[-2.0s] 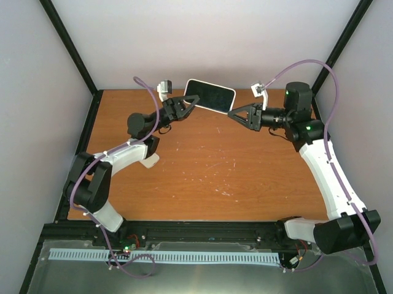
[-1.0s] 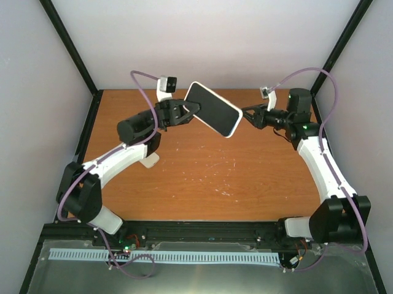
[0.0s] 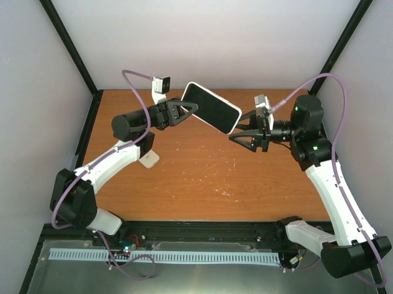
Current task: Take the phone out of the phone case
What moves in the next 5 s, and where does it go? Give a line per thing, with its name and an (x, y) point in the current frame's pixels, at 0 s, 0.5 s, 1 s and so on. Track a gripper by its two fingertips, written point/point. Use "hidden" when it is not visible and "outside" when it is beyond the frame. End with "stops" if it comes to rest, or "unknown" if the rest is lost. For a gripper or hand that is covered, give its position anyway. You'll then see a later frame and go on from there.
blue phone with black screen: (211, 108) (211, 108) (211, 108) (210, 106) (210, 100) (214, 116) (218, 108) (216, 103) (213, 95) (213, 90) (217, 88)
white phone case: (211, 108) (211, 108) (211, 108) (210, 106) (210, 100) (214, 116) (218, 108) (216, 103) (213, 94) (213, 89) (217, 88)
robot's left gripper: (199, 105)/(197, 106) (199, 105)/(197, 106) (199, 105)/(197, 106) (198, 104)/(197, 105) (199, 99)/(198, 99) (201, 112)/(200, 113) (206, 105)/(205, 105) (205, 103)/(204, 104) (204, 96)/(203, 96) (203, 92)/(202, 92) (209, 93)/(208, 93)
robot's right gripper: (230, 137)/(230, 123) (229, 136)/(228, 122) (230, 138)/(227, 123) (228, 131)/(227, 121) (229, 120)/(230, 114) (237, 103)/(241, 99) (239, 140)/(240, 128) (236, 127)/(237, 119) (235, 115)/(237, 110) (234, 109)/(236, 104) (232, 109)/(234, 107)

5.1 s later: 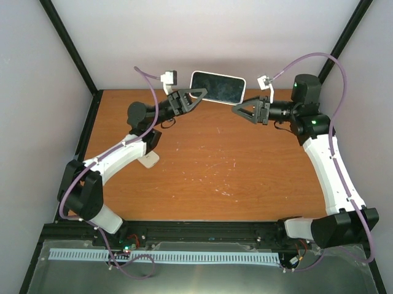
blue phone with black screen: (217, 88) (220, 88) (225, 101) (223, 107) (221, 113) (220, 118) (221, 123) (219, 124) (220, 124) (222, 128) (225, 125)
white phone case: (217, 88) (220, 88) (225, 101) (223, 107) (221, 113) (220, 118) (221, 122) (219, 124) (220, 124) (222, 128) (226, 124)
robot's left gripper: (209, 93)/(208, 93) (215, 101)/(214, 101) (221, 115)/(220, 115) (222, 132)/(221, 132) (211, 121)/(210, 121) (212, 126)/(211, 127) (212, 130)/(211, 131) (212, 131)/(211, 132) (210, 132)/(209, 133) (212, 135)/(211, 136) (217, 133)/(215, 133)
robot's right gripper: (233, 108)/(235, 105) (242, 97)/(243, 94) (252, 90)/(255, 88) (258, 100)/(261, 97) (250, 131)/(249, 120) (245, 131)/(243, 119) (248, 133)/(246, 125) (244, 131)/(243, 128) (244, 131)/(243, 129) (246, 136)/(245, 133) (250, 130)/(249, 128)

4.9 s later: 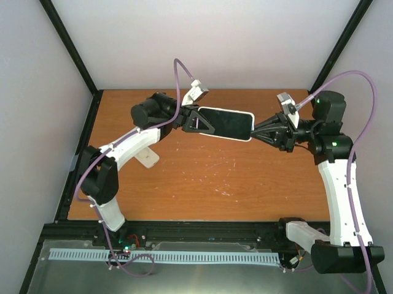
blue phone with black screen: (225, 124) (226, 127) (225, 123) (228, 121) (226, 123) (221, 126) (217, 127) (224, 129) (227, 137) (232, 141) (241, 144)
white phone case: (225, 124) (227, 127) (226, 123) (228, 120) (226, 123) (221, 125) (218, 126) (225, 127) (227, 134) (233, 139) (242, 143)
robot's left gripper: (216, 133)/(215, 134) (225, 130)/(221, 132) (228, 123)/(224, 126) (226, 123)/(225, 124) (225, 127)/(224, 128) (218, 130)/(216, 131) (217, 130)/(215, 131) (228, 130)/(227, 131) (225, 131)/(225, 135) (209, 131)/(220, 132) (219, 143)/(233, 149)
robot's right gripper: (250, 131)/(249, 129) (249, 141)/(248, 138) (244, 138)/(243, 136) (249, 129)/(249, 128) (253, 129)/(253, 128) (242, 133)/(241, 130) (236, 137)/(235, 132) (229, 131)/(229, 130) (229, 136)/(230, 135) (237, 142)/(237, 142) (245, 148)/(246, 148)

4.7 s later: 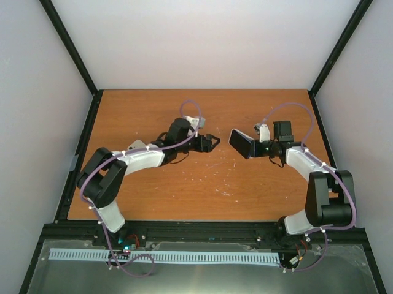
blue phone with black screen: (241, 144) (241, 145) (240, 145) (240, 146) (232, 151) (220, 160) (210, 167) stops
white phone case: (242, 143) (242, 144) (241, 144) (241, 143) (242, 145) (244, 147) (246, 150) (247, 156) (246, 157) (243, 158) (242, 159)
robot's left gripper: (207, 139)/(220, 141) (229, 148)/(243, 156) (235, 145)/(248, 156) (237, 148)/(250, 158) (225, 141)/(237, 147) (225, 140)/(231, 143) (201, 141)/(215, 143) (194, 152)/(210, 153) (195, 162)/(211, 162) (205, 158)/(221, 158) (202, 166)/(220, 168)
robot's right gripper: (245, 147)/(245, 147) (243, 148)/(244, 148) (243, 150)/(244, 150) (241, 150)/(242, 150) (241, 149)/(242, 149) (242, 151)/(243, 151) (246, 156)/(250, 157) (256, 155)/(267, 159) (248, 154)/(258, 154) (245, 167)/(254, 166) (252, 159)/(263, 158)

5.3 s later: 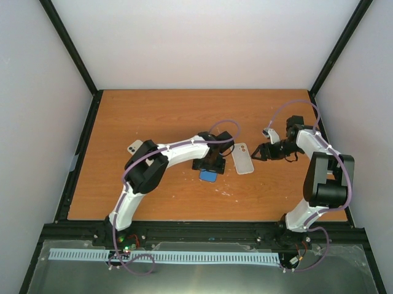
blue phone with black screen: (211, 167) (214, 164) (219, 158) (220, 160) (219, 162) (217, 166) (220, 171) (208, 150) (215, 161) (217, 165) (217, 165)
robot's left gripper: (200, 169)/(219, 172) (203, 169)/(219, 172) (212, 161)/(223, 163) (214, 163)/(220, 164) (213, 165)/(219, 166) (211, 170)/(218, 172) (200, 162)/(210, 165) (156, 140)/(173, 137) (132, 147)/(151, 137) (130, 155)/(149, 145) (132, 157)/(147, 146)
robot's right gripper: (252, 157)/(262, 157) (252, 156)/(261, 155) (251, 158)/(254, 152) (248, 163)/(245, 149) (232, 162)/(225, 152) (226, 164)/(223, 161) (224, 166)/(222, 164) (216, 149)/(216, 148) (220, 162)/(221, 163) (222, 158)/(233, 162) (227, 149)/(239, 150)

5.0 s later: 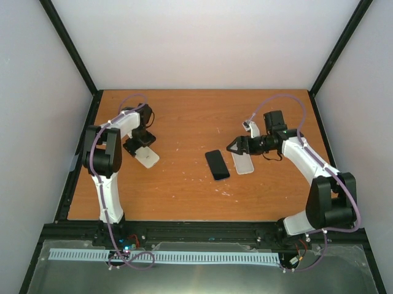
phone in cream case with ring: (144, 154) (144, 154) (152, 154) (192, 126) (205, 130) (213, 132) (216, 128) (214, 128) (210, 124) (209, 127) (210, 128)
robot's left gripper: (133, 157)/(147, 147) (136, 161)/(148, 150) (145, 153)/(160, 146) (192, 120)/(196, 125) (211, 122)/(201, 135) (221, 123)/(208, 137) (224, 118)/(211, 127) (216, 120)/(204, 133) (207, 107)/(205, 117) (202, 99)/(204, 104) (197, 104)/(203, 110)
robot's right gripper: (227, 148)/(239, 149) (228, 146)/(239, 145) (234, 139)/(245, 135) (234, 144)/(234, 137) (223, 144)/(218, 135) (215, 156)/(208, 147) (214, 150)/(210, 146) (212, 150)/(210, 148) (212, 145)/(211, 144) (212, 148)/(212, 147) (213, 149)/(213, 149)

